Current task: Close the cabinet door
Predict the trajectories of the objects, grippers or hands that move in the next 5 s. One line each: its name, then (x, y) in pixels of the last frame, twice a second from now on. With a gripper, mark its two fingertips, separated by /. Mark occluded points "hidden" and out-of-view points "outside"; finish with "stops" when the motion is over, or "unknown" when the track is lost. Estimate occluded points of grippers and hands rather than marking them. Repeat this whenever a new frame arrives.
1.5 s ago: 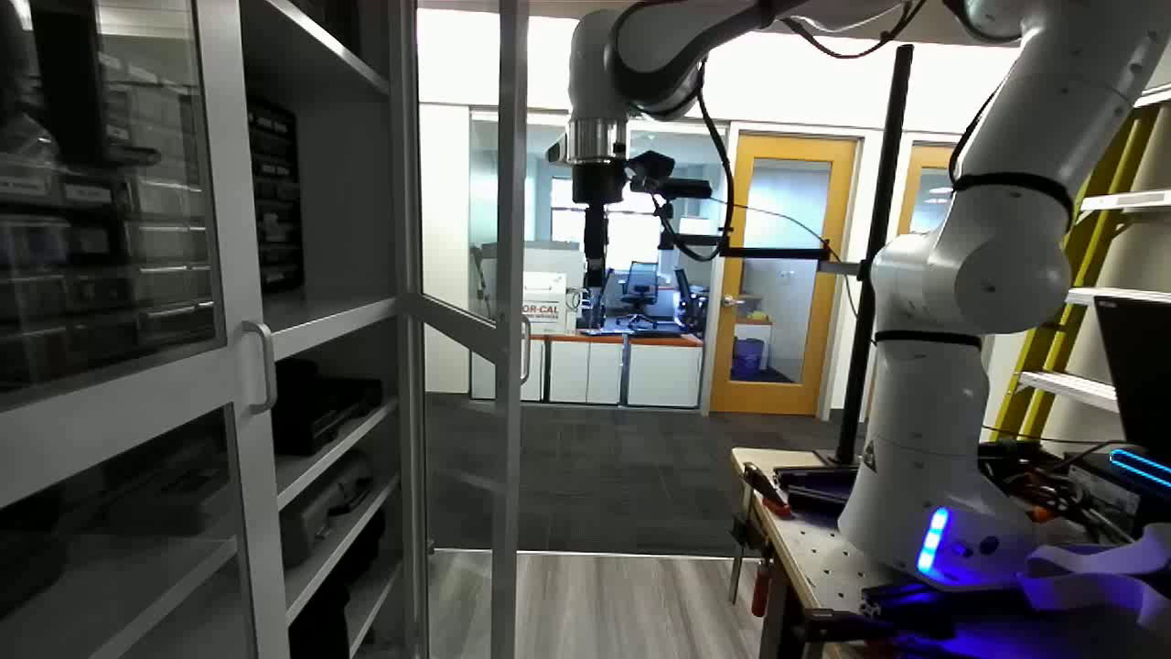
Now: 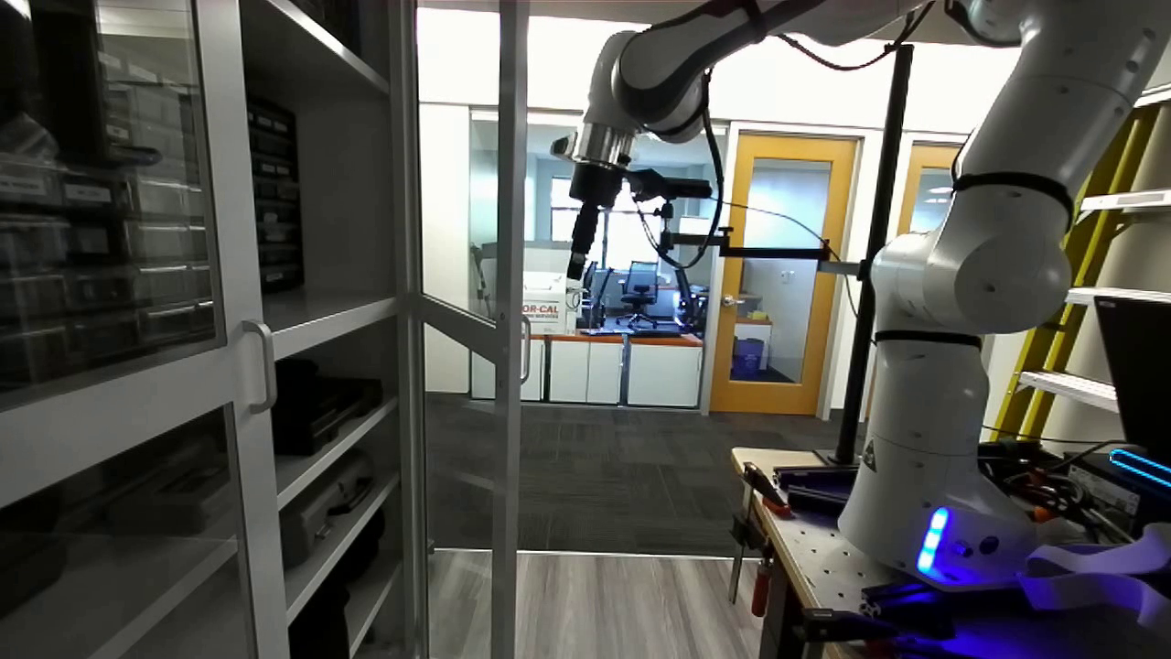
gray-framed glass cabinet door: (467, 329) (467, 329) (467, 329) (467, 329) (467, 329) (467, 329) (467, 329) (467, 329) (467, 329) (463, 329) (442, 329)
gripper: (573, 274)/(573, 279) (567, 292)/(574, 293) (553, 299)/(566, 303) (549, 305)/(564, 309) (549, 308)/(564, 312) (543, 319)/(561, 323) (529, 317)/(550, 321) (520, 320)/(535, 323) (521, 320)/(524, 321) (515, 320)/(518, 322) (477, 322)/(479, 323)

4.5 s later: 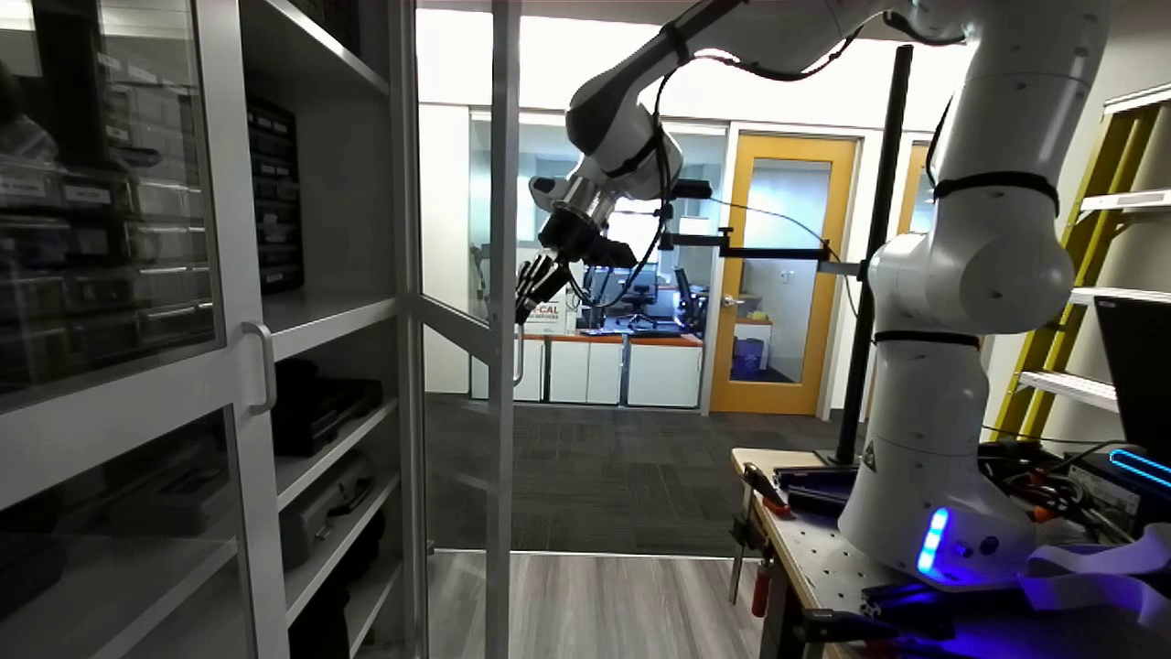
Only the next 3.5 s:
gray-framed glass cabinet door: (463, 329) (440, 329) (406, 329) (370, 327) (347, 326) stops
gripper: (513, 320)/(517, 322) (474, 322)/(476, 323) (420, 322)/(420, 323) (349, 321)/(346, 322) (294, 319)/(289, 320) (293, 319)/(287, 321) (301, 320)/(281, 330) (336, 316)/(310, 334)

